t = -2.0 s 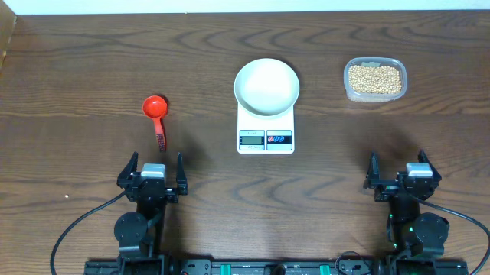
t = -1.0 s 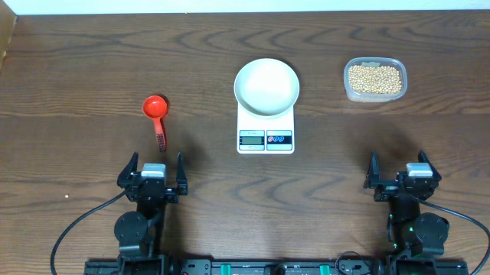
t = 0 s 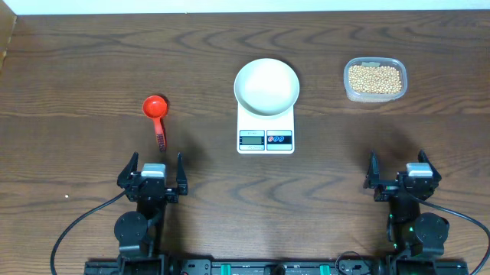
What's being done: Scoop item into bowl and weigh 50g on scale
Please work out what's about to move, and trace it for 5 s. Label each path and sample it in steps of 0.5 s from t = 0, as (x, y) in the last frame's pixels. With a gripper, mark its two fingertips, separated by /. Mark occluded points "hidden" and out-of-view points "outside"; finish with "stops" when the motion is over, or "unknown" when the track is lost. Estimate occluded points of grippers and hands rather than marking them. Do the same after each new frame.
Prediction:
robot's left gripper: (138, 154)/(178, 156) (138, 154)/(178, 156) (143, 152)/(183, 157) (148, 148)/(188, 156) (159, 125)/(197, 138) (159, 98)/(197, 111) (158, 87)/(195, 100) (158, 76)/(195, 88) (158, 76)/(193, 86) (144, 70)/(180, 81) (138, 76)/(175, 86)

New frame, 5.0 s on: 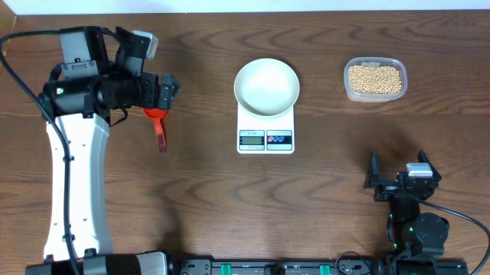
red measuring scoop: (156, 118) (156, 118) (156, 118) (157, 118) (155, 104) (146, 72) (183, 58) (228, 60) (256, 60) (257, 58) (256, 56)
robot's left gripper: (138, 76)/(175, 86) (121, 92)/(151, 90) (137, 106)/(154, 104) (145, 113)/(154, 111) (149, 110)/(150, 110) (129, 76)/(130, 75) (183, 66)/(183, 64) (234, 65)/(234, 64) (241, 66)/(242, 64) (243, 63)/(244, 61) (244, 57)/(244, 56)
robot's right gripper: (373, 153)/(417, 153) (373, 153)/(417, 153) (373, 153)/(417, 153) (373, 153)/(417, 153) (373, 153)/(417, 153) (373, 153)/(417, 153) (373, 153)/(417, 153) (374, 152)/(419, 151) (352, 158)/(398, 140) (340, 144)/(377, 111) (348, 78)/(362, 46)

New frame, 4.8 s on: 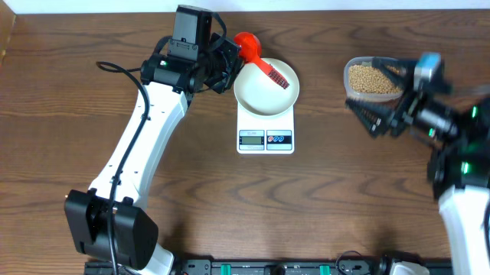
red measuring scoop: (256, 57) (256, 55) (251, 64) (251, 75) (255, 79) (259, 81) (263, 84) (264, 84) (264, 84) (275, 80) (306, 71)
robot's left gripper: (243, 61)/(244, 59) (243, 58)/(244, 57) (234, 74)/(234, 72) (238, 85)/(238, 83) (239, 87)/(239, 85) (243, 91)/(243, 89) (247, 94)/(247, 92) (247, 94)/(247, 92) (245, 101)/(249, 85) (239, 110)/(249, 74) (203, 92)/(233, 73)
robot's right gripper: (347, 96)/(369, 60) (342, 74)/(353, 49) (296, 69)/(315, 59) (290, 74)/(307, 70) (280, 76)/(291, 74) (271, 80)/(279, 80) (269, 83)/(275, 84) (268, 87)/(271, 87) (270, 87)/(270, 87) (274, 87)/(274, 87) (310, 75)/(310, 75)

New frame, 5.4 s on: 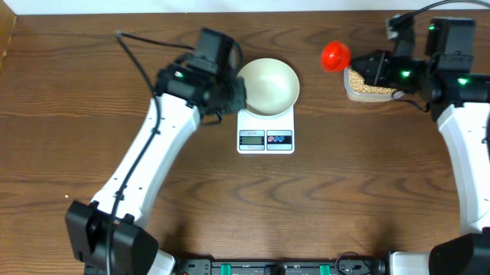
red measuring scoop: (348, 61) (366, 58) (371, 58) stops
robot's left gripper: (234, 101)/(238, 101) (270, 142)/(271, 142) (270, 146)/(271, 146) (272, 138)/(273, 138) (273, 137)/(274, 137) (273, 134)/(274, 135) stops
robot's right gripper: (353, 62)/(353, 62) (368, 60)/(368, 60) (372, 59)/(372, 59) stops

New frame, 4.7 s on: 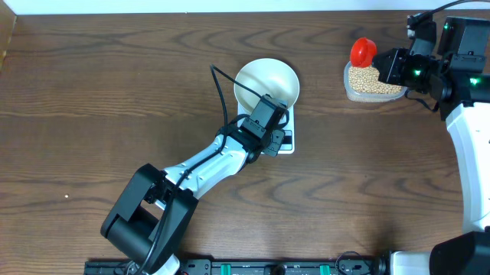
red measuring scoop: (374, 58) (374, 58) (384, 49) (392, 43) (393, 44) (392, 46) (391, 49) (391, 50) (393, 50) (412, 52) hidden
robot's left gripper: (270, 132)/(271, 133) (269, 133)/(270, 133) (264, 128)/(265, 129) (258, 127)/(259, 128) (243, 136)/(244, 136) (240, 137)/(241, 138) (232, 135)/(241, 138) (228, 133)/(247, 141) (221, 130)/(254, 144) stops
robot's right gripper: (374, 59)/(374, 59) (374, 59)/(374, 59) (384, 51)/(384, 51) (391, 43)/(391, 43) (391, 44)/(391, 44) (389, 50)/(389, 50) (389, 51)/(389, 51) (389, 51)/(389, 51) (391, 53)/(391, 53) (414, 51)/(414, 51) (400, 67)/(400, 67)

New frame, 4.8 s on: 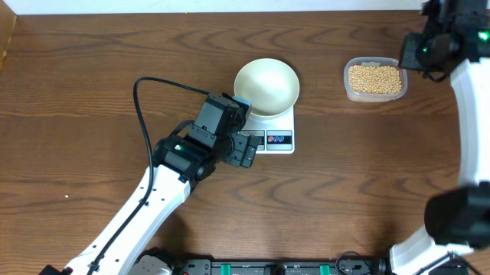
red measuring scoop: hidden hidden (390, 75) (381, 75) (380, 76) (380, 79) (380, 81) (384, 83) (389, 81) (395, 74) (394, 66)
robot's right gripper: (408, 58)/(408, 58) (397, 71)/(397, 71) (386, 77)/(386, 77) (372, 77)/(372, 77) (376, 78)/(376, 78) (381, 82)/(381, 82) (380, 88)/(380, 88) (384, 89)/(384, 89) (394, 84)/(394, 84) (403, 79)/(403, 79) (407, 72)/(407, 72)

